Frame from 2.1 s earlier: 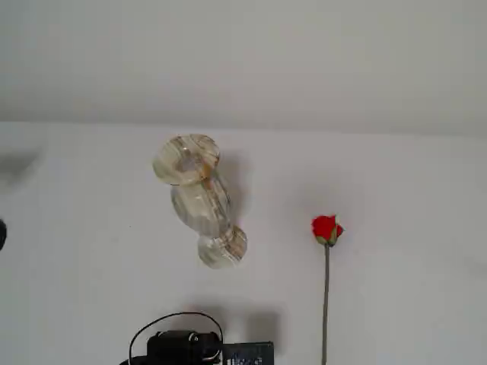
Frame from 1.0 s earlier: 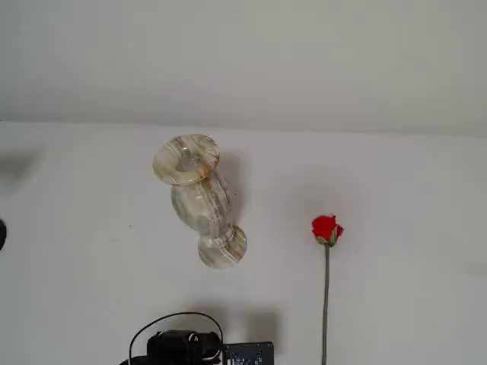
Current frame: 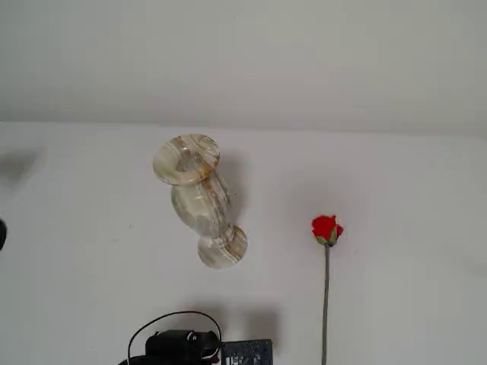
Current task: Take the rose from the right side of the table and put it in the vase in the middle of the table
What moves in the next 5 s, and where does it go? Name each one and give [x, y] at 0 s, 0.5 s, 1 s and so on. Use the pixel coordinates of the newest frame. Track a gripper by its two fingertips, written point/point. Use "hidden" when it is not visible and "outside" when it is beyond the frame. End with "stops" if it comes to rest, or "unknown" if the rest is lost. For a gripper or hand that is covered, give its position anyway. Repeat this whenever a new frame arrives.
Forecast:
red rose with stem: [326, 289] [326, 289] [326, 289] [326, 289] [326, 289] [323, 288] [319, 288] [318, 282] [313, 196] [227, 96] [169, 65]
black robot gripper: [193, 335]/[198, 341] [217, 287]/[223, 293] [255, 209]/[263, 214] [299, 215]/[305, 221] [343, 221]/[347, 228] [335, 229]/[340, 236] [326, 238]/[333, 244] [321, 236]/[329, 242] [318, 134]/[326, 141] [203, 31]/[214, 36] [134, 4]/[147, 8]

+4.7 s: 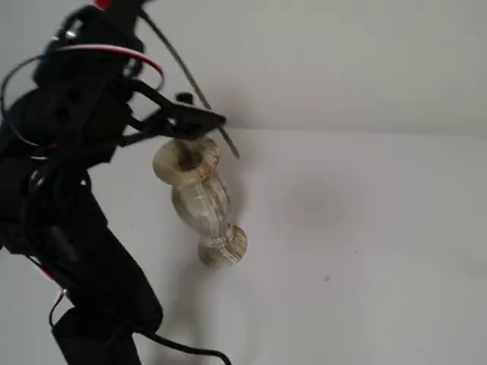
red rose with stem: [172, 62] [167, 66] [163, 71] [175, 93] [205, 136] [204, 153] [201, 157] [205, 156] stops
black robot gripper: [129, 0]/[143, 3] [137, 6]/[150, 11] [145, 13]/[157, 18] [169, 43]/[192, 35] [207, 97]/[251, 59] [184, 90]/[211, 41] [70, 40]/[81, 21] outside [95, 319]/[107, 338] [115, 323]/[125, 339] [149, 328]/[157, 340]

